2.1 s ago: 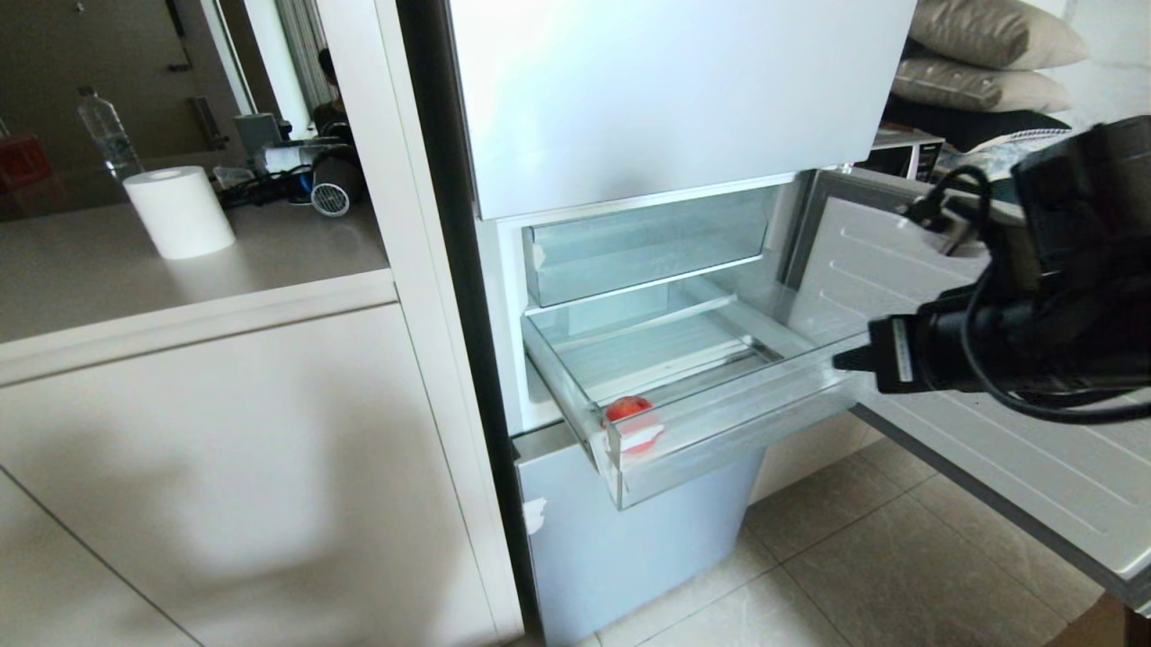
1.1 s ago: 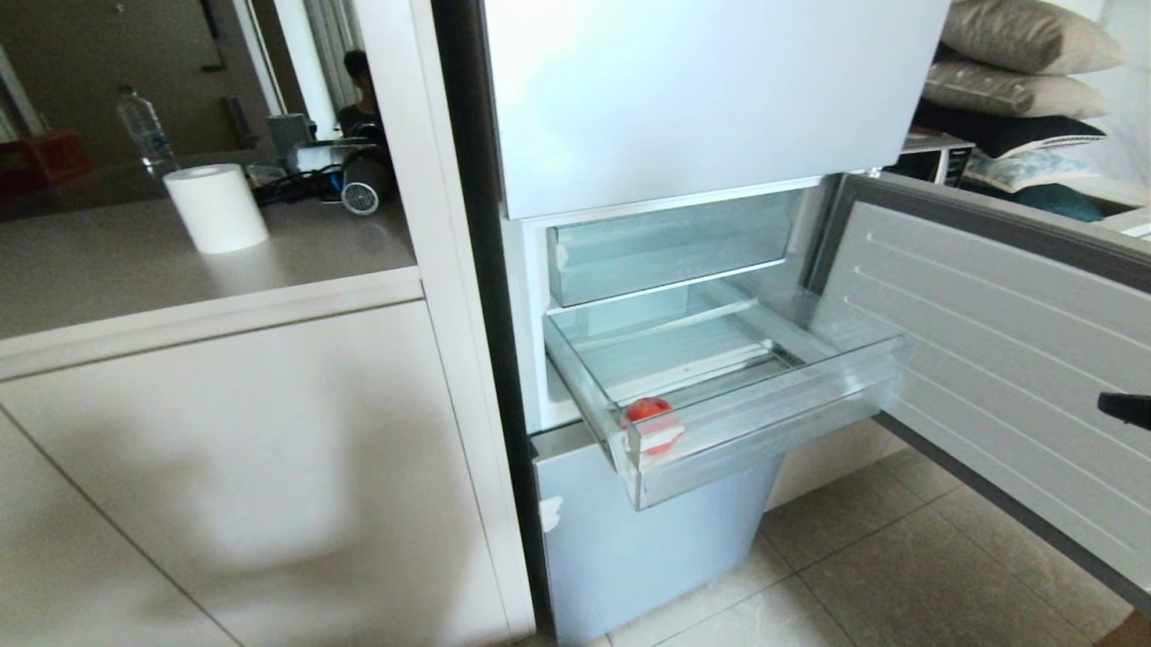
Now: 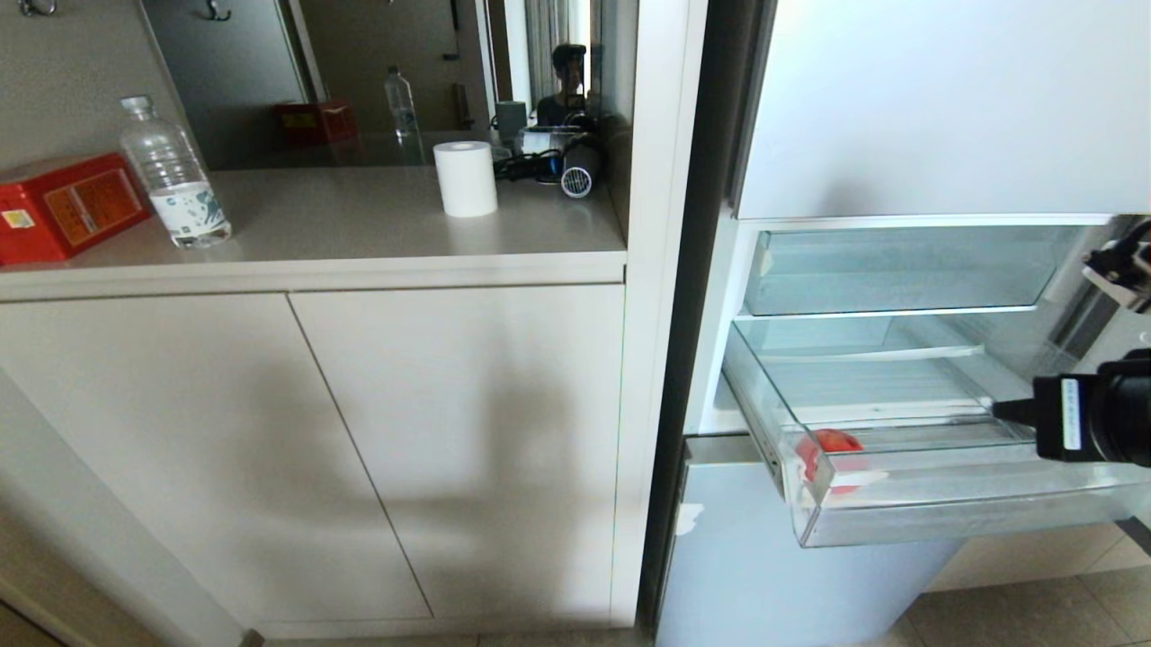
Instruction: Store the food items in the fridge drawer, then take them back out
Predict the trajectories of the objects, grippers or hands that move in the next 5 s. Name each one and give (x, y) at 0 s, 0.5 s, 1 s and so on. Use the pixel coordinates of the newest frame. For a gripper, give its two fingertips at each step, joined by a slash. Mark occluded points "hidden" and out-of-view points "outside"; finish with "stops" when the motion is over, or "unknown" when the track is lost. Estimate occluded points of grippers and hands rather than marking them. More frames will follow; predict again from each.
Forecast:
robot's right gripper: (991, 406)/(993, 406) (880, 366)/(882, 366) (851, 397)/(853, 397) (825, 413)/(860, 412) (810, 432)/(871, 427) (804, 443)/(873, 439) (802, 451)/(873, 447) (816, 453)/(889, 451) (820, 463)/(893, 458) (818, 466)/(891, 460) (821, 468)/(880, 464)

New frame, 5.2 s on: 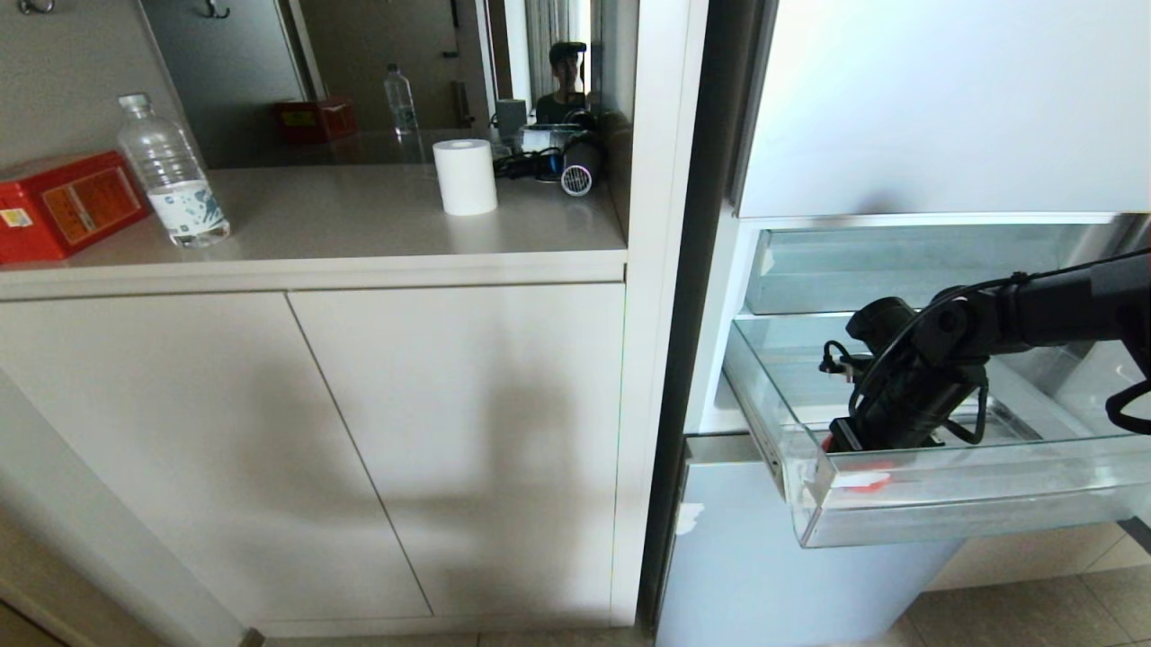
red apple: (851, 460) (866, 424) (930, 402) (1039, 401) hidden hidden hidden hidden hidden hidden hidden
clear plastic fridge drawer: (946, 433) (946, 433) (946, 433) (945, 433) (938, 431) (897, 423) (714, 393) (597, 383) stops
robot's right gripper: (823, 470)/(874, 465) (824, 433)/(875, 432) (869, 391)/(928, 394) (1020, 437)/(1100, 442) outside outside outside outside outside outside outside

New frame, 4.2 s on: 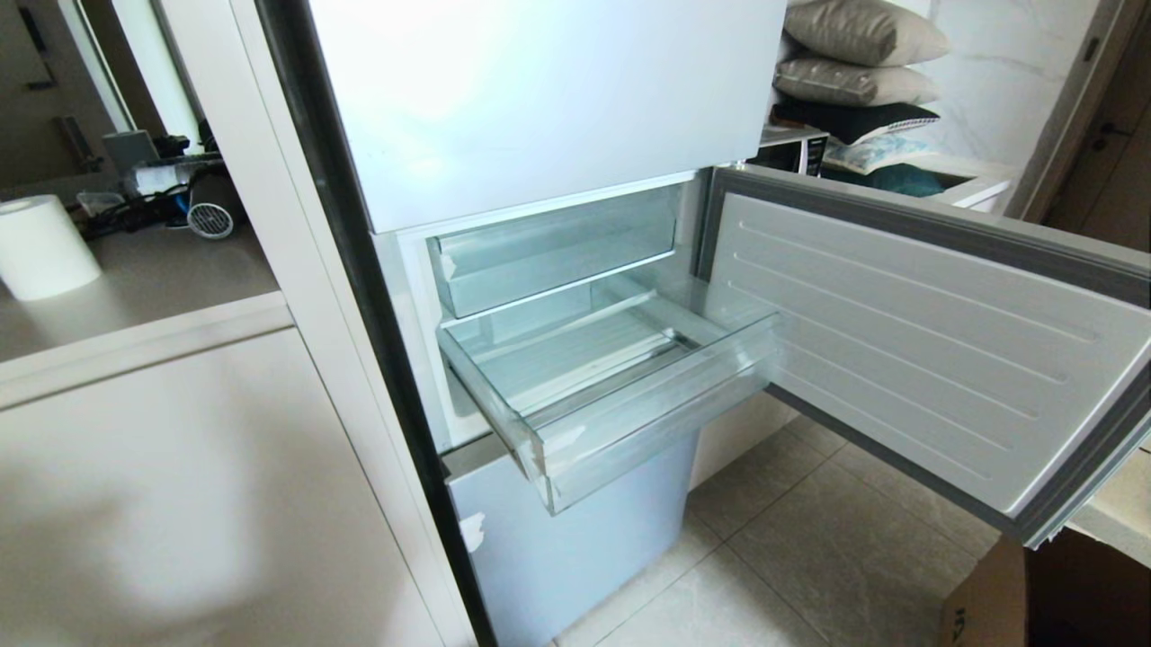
robot's right gripper: outside outside outside outside outside outside outside outside outside outside (1127, 527)/(1130, 528)

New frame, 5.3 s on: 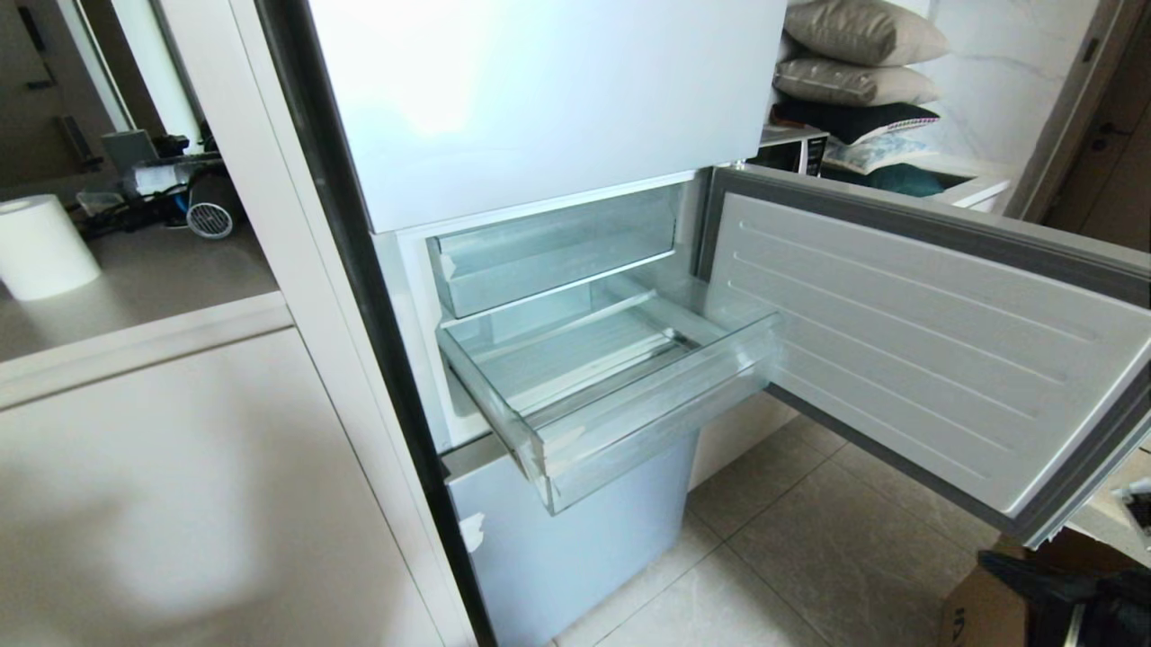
clear plastic fridge drawer: (602, 383) (602, 383) (602, 383) (600, 380) (588, 367) (572, 348) (565, 340) stops
robot's right gripper: (985, 553)/(988, 553) (863, 491)/(865, 491) (784, 470)/(785, 470) (701, 443)/(702, 443) (647, 394)/(648, 394) (640, 364)/(642, 364) (705, 384)/(707, 384) (1029, 459)/(1031, 459) outside outside outside

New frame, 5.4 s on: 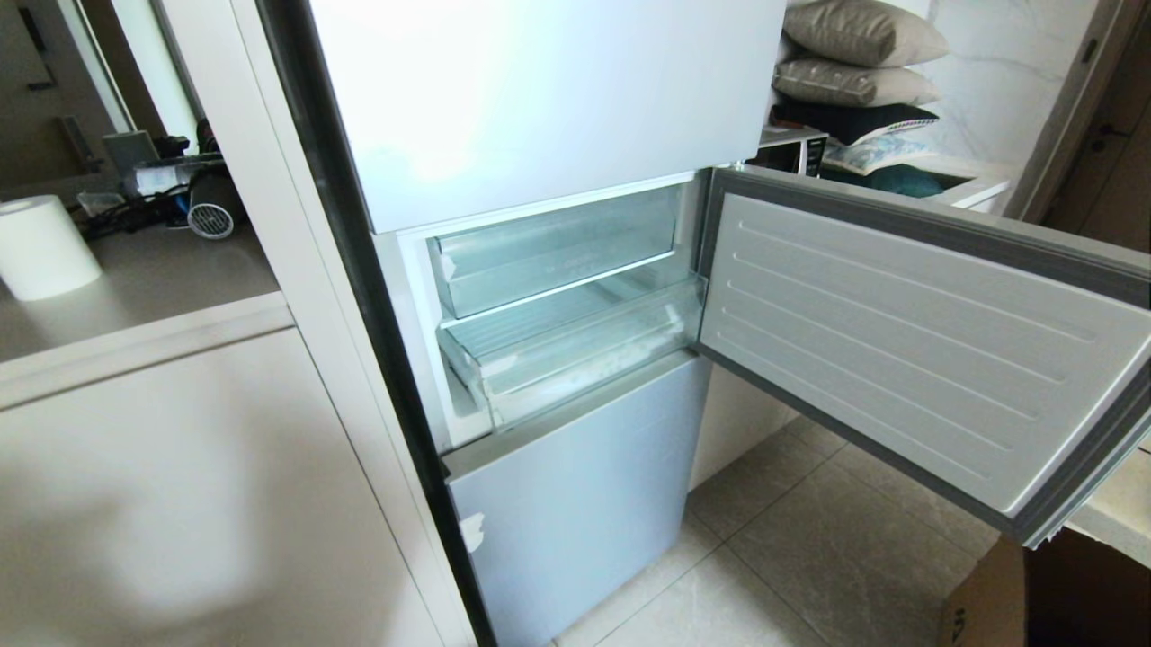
robot's left gripper: outside outside (34, 636)/(38, 638) (339, 519)/(341, 520) (461, 430)/(463, 430) (493, 418)/(496, 418) (512, 410)/(515, 410) (516, 394)/(518, 394) (506, 357)/(508, 357) (505, 361)/(507, 362) (437, 291)/(440, 291)

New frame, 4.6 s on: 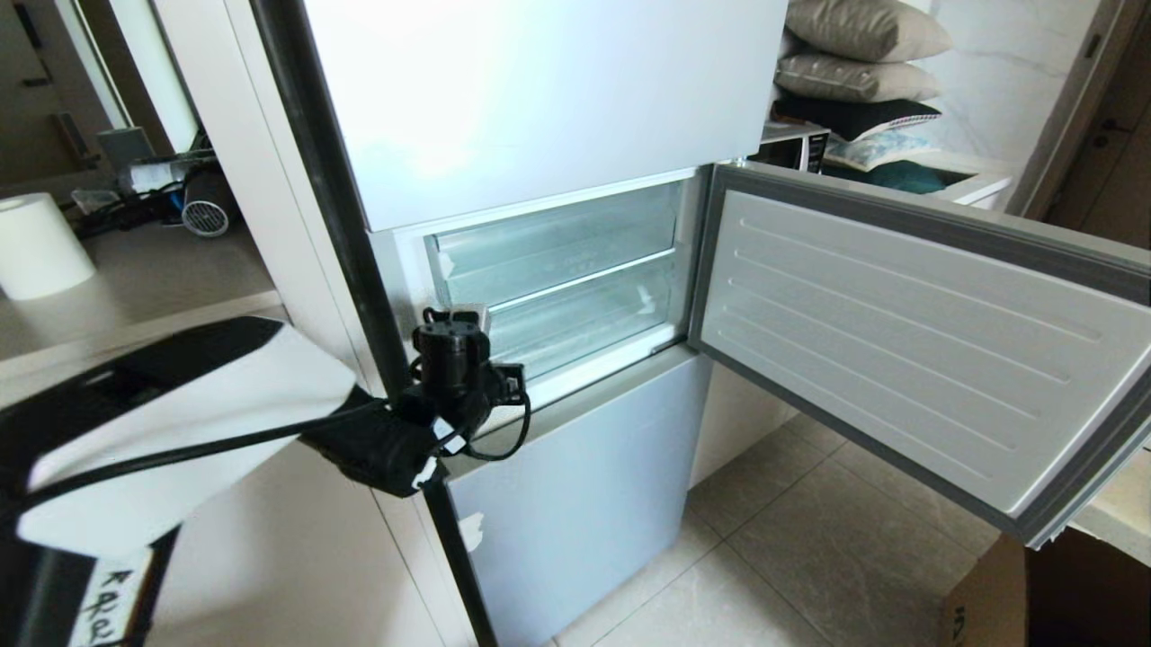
robot's left gripper: (501, 353)/(504, 353) (397, 269)/(400, 269) outside outside outside stops

